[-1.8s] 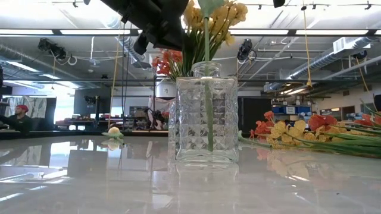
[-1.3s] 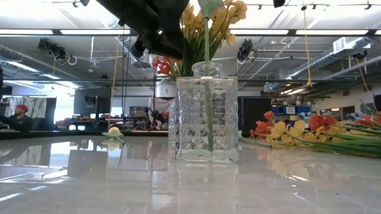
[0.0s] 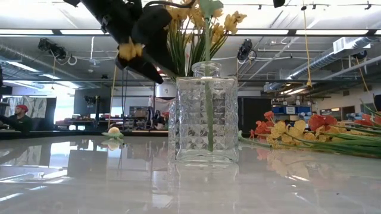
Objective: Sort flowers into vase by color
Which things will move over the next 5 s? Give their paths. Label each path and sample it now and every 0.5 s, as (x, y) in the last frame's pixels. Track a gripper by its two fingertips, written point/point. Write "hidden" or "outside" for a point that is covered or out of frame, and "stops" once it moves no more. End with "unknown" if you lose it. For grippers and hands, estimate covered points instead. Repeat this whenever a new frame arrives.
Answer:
robot's left gripper: (162, 82)/(175, 75) (160, 83)/(171, 77) (162, 77)/(176, 70) (175, 86)/(192, 74) (173, 79)/(192, 70) (171, 84)/(192, 76) (170, 87)/(191, 78) (167, 94)/(186, 84) (136, 108)/(152, 98) (139, 103)/(158, 89) (123, 81)/(138, 70)

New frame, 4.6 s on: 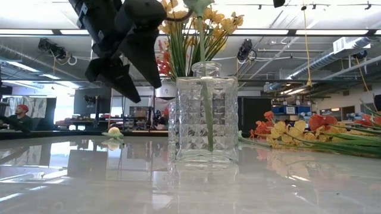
robot's left gripper: (140, 100)/(158, 86) (122, 76)/(138, 63) (99, 64)/(110, 52) (45, 60)/(57, 57) (48, 58)/(59, 55) (51, 58)/(63, 53) (100, 31)/(111, 9) (113, 12)/outside stops
robot's right gripper: outside outside outside outside outside outside outside outside outside (232, 10)/(243, 16) (250, 61)/(263, 63)

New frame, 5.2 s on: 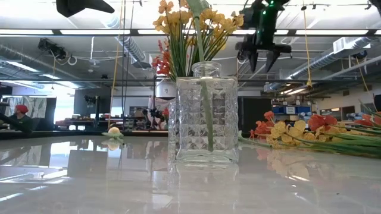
red flower bunch: (280, 131) (280, 131) (280, 131) (280, 131) (280, 131) (280, 131) (280, 131) (280, 131) (269, 120) (251, 100) (236, 52)
robot's right gripper: (253, 73)/(266, 73) (258, 91)/(271, 90) (271, 105)/(287, 106) (274, 120)/(292, 121) (274, 127)/(291, 129) (283, 136)/(299, 137) (284, 136)/(293, 137) (287, 136)/(291, 137) (279, 135)/(280, 135) (256, 104)/(257, 104) (237, 56)/(238, 56)

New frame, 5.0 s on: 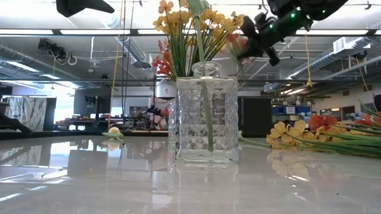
red flower bunch: (236, 52) (223, 31) (211, 39) (208, 46) (207, 49) (206, 51) (206, 51) (206, 51) (204, 52) (199, 56) (193, 59)
robot's right gripper: (237, 56)/(238, 56) (222, 30)/(223, 31) (207, 35)/(207, 35) (203, 46)/(203, 46) (200, 49)/(200, 49) (199, 52)/(199, 52) (199, 51)/(199, 52) (199, 51)/(199, 52) (197, 52)/(197, 52) (196, 56)/(196, 56) (196, 61)/(196, 61)

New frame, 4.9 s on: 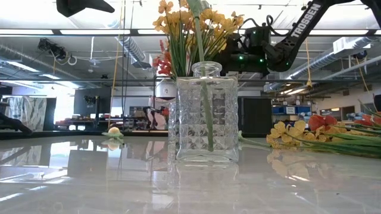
red flower bunch: (194, 59) (191, 61) (188, 64) (187, 67) (186, 71) stops
robot's right gripper: (196, 60)/(196, 60) (195, 62)/(196, 63) (195, 68)/(195, 68) (195, 68)/(195, 69) (195, 66)/(195, 69) (195, 65)/(196, 68) (197, 60)/(197, 70) (207, 63)/(205, 77) (219, 58)/(215, 76) (224, 70)/(228, 87) (228, 93)/(242, 105)

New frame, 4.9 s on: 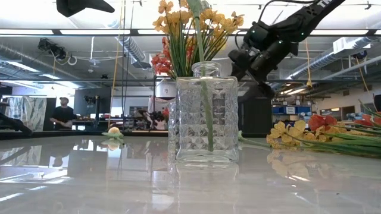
robot's right gripper: (226, 90)/(238, 102) (235, 101)/(252, 111) (238, 111)/(258, 119) (232, 125)/(254, 133) (235, 134)/(253, 140) (247, 139)/(265, 142) (258, 142)/(275, 144) (254, 133)/(271, 136) (237, 131)/(254, 134) (236, 138)/(253, 141) (242, 140)/(252, 141)

